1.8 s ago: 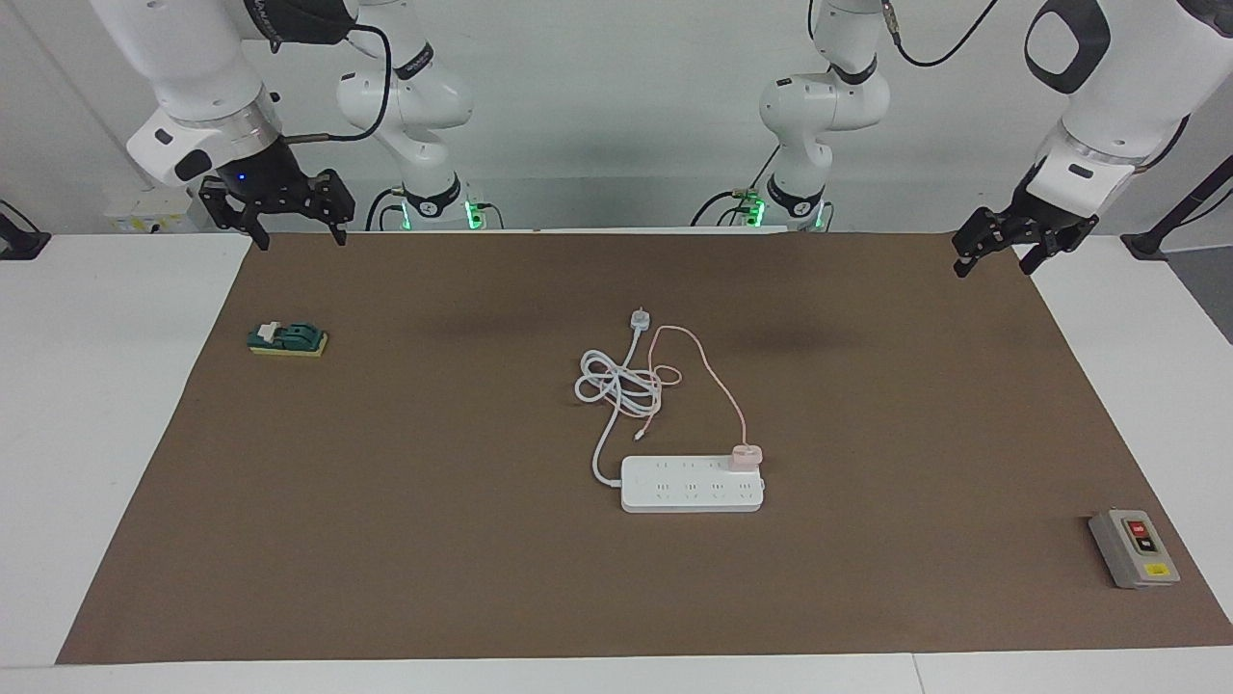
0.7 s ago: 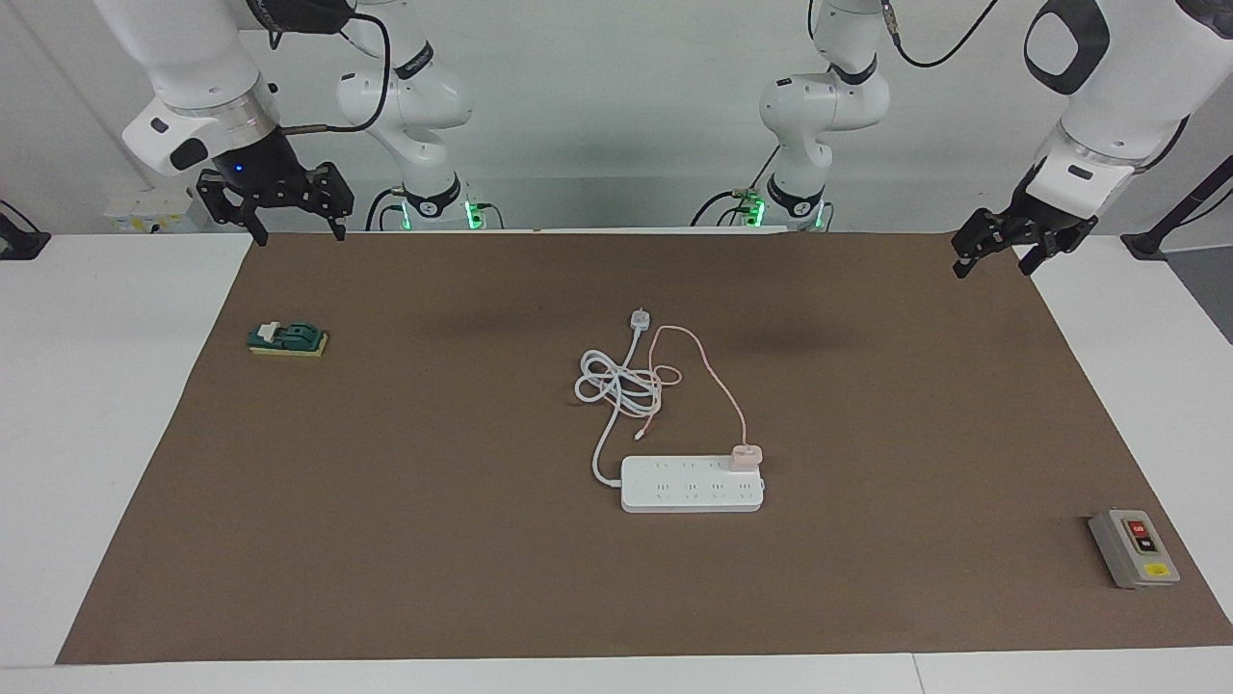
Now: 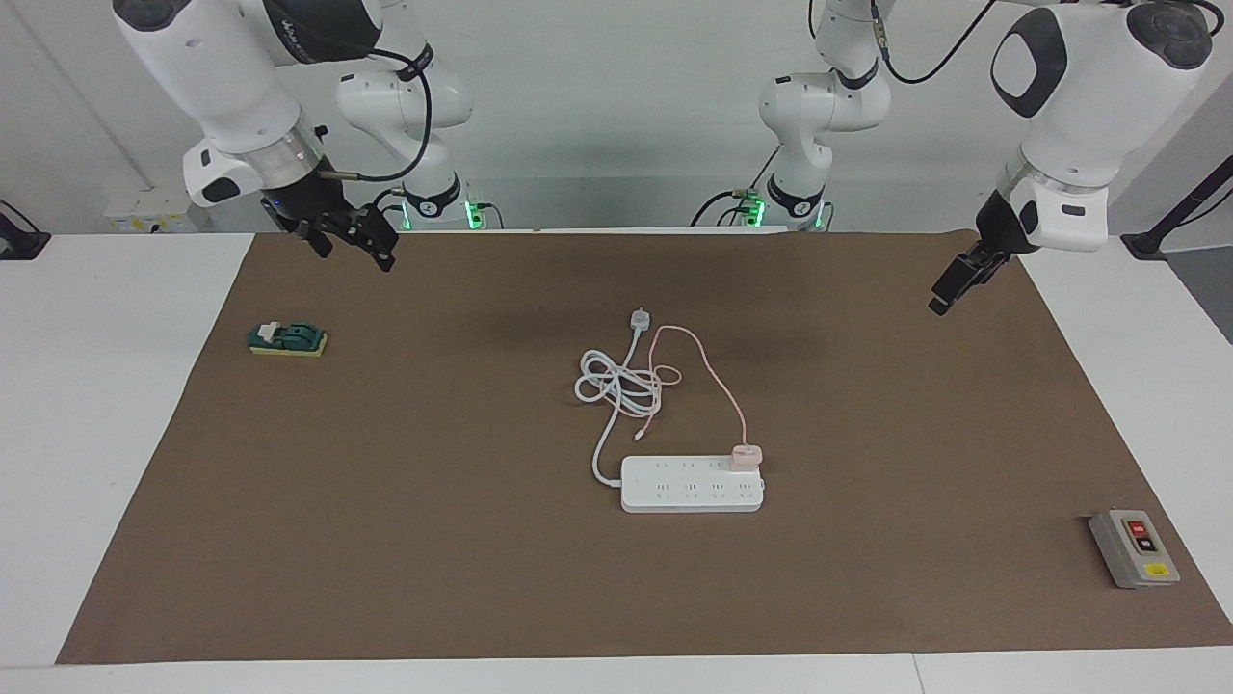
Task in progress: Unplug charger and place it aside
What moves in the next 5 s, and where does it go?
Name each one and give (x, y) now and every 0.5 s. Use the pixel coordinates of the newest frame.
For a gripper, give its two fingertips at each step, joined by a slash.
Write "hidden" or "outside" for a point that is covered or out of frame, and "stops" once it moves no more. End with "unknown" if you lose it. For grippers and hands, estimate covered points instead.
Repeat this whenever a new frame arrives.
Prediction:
pink charger: (746, 457) (746, 457) (746, 457) (746, 457) (746, 457) (746, 457) (746, 457) (746, 457) (746, 457) (746, 456) (753, 432)
robot's left gripper: (943, 306)/(982, 277) (898, 368)/(907, 318) (831, 445)/(819, 390) (783, 479)/(766, 425) (760, 488)/(743, 435) (755, 488)/(739, 435) (753, 486)/(740, 438) (742, 469)/(739, 452) (741, 467)/(739, 451) (741, 466)/(740, 450) (748, 438)/(747, 422)
robot's right gripper: (323, 251)/(381, 262) (441, 309)/(476, 341) (551, 361)/(565, 411) (615, 413)/(622, 467) (661, 456)/(665, 510) (669, 458)/(675, 512) stops

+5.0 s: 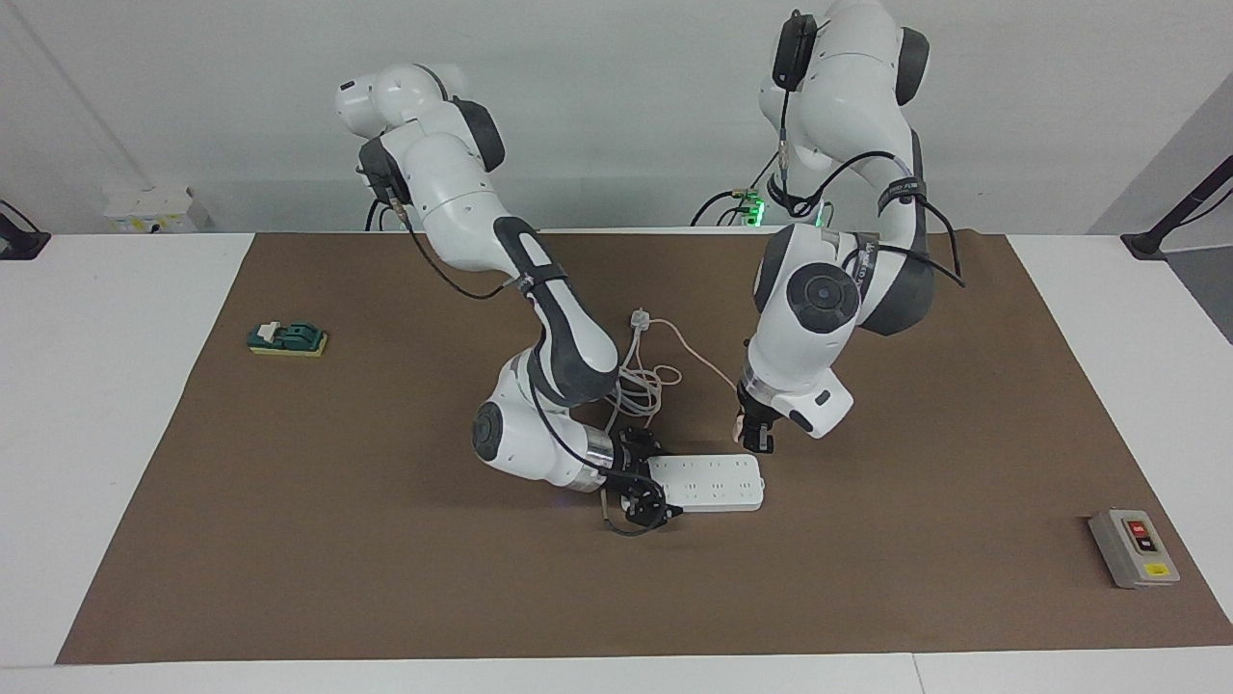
pink charger: (749, 434) (804, 409) (864, 374) (903, 356) (906, 373) (907, 386) stops
robot's left gripper: (746, 440)/(745, 423) (786, 416)/(792, 401) (861, 384)/(875, 374) (899, 350)/(915, 348) (897, 367)/(912, 367) (903, 390)/(917, 391) (903, 392)/(937, 393) (922, 380)/(969, 383) (992, 339)/(1041, 328) (999, 290)/(1048, 274) (966, 282)/(1018, 269)
robot's right gripper: (669, 461)/(678, 510) (669, 461)/(678, 511) (669, 461)/(678, 511) (642, 454)/(651, 506) (545, 415)/(549, 473) (455, 368)/(464, 421) (373, 336)/(412, 368) (286, 300)/(354, 305) (266, 262)/(337, 262) (275, 247)/(344, 247) (271, 246)/(340, 247)

